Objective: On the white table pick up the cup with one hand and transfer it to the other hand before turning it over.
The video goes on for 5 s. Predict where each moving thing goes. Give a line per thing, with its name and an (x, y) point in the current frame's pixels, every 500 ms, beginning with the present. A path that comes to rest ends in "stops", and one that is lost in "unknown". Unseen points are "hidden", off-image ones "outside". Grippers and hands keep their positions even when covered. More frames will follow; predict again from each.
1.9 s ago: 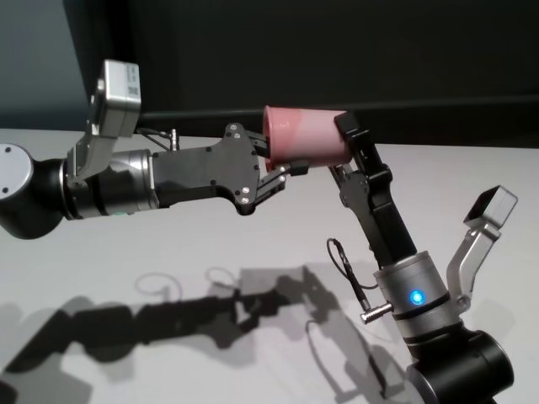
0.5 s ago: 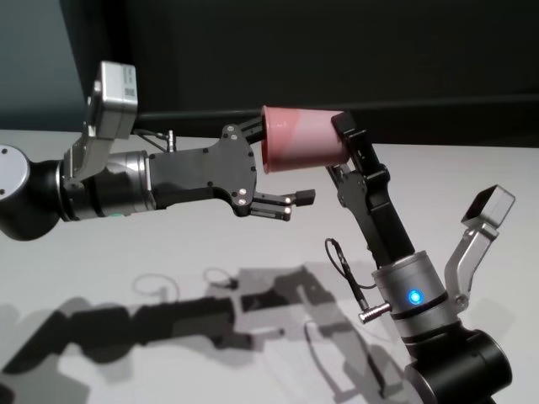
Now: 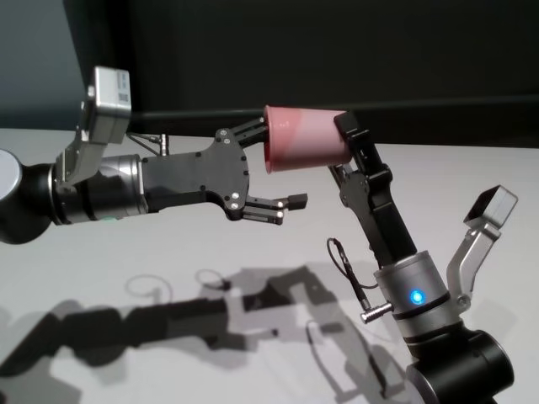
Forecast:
pink plastic cup: (307, 138) (307, 138) (304, 139) (304, 139) (306, 138) (307, 138) (307, 138) (312, 141) (328, 152) (347, 164) (344, 182)
robot's left gripper: (292, 169) (266, 172) (214, 164) (176, 161) (169, 179) (161, 195) (161, 202) stops
robot's right gripper: (337, 137) (337, 137) (337, 137) (337, 137) (337, 137) (337, 138) (337, 137) (346, 138) (361, 139) (380, 149) (365, 170)

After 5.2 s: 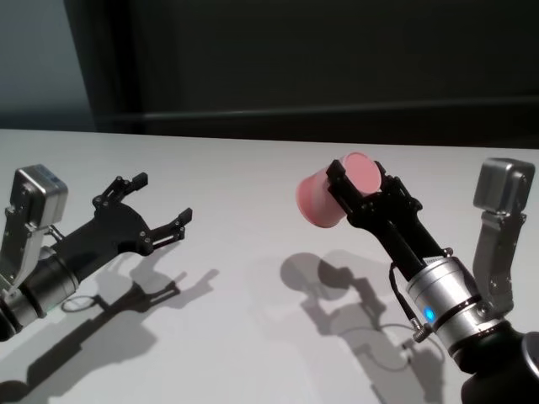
pink plastic cup: (337, 190) (335, 203) (323, 219) (311, 229) (304, 237) (305, 253) (303, 257) (302, 260) stops
robot's right gripper: (355, 175) (350, 185) (340, 200) (321, 210) (310, 218) (309, 232) (308, 236) (307, 242) stops

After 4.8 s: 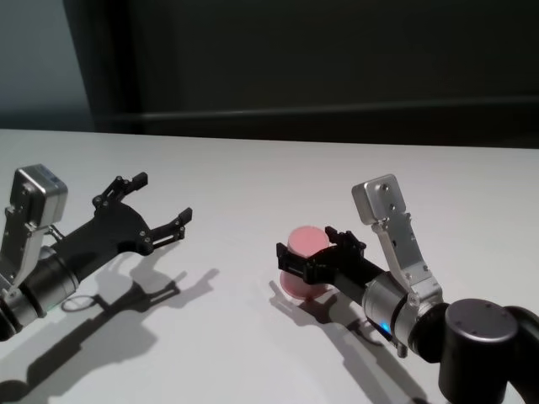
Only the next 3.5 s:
robot's right gripper: (307, 245) (307, 245) (300, 229) (303, 196) (350, 181) (384, 195) (394, 208) (404, 210)

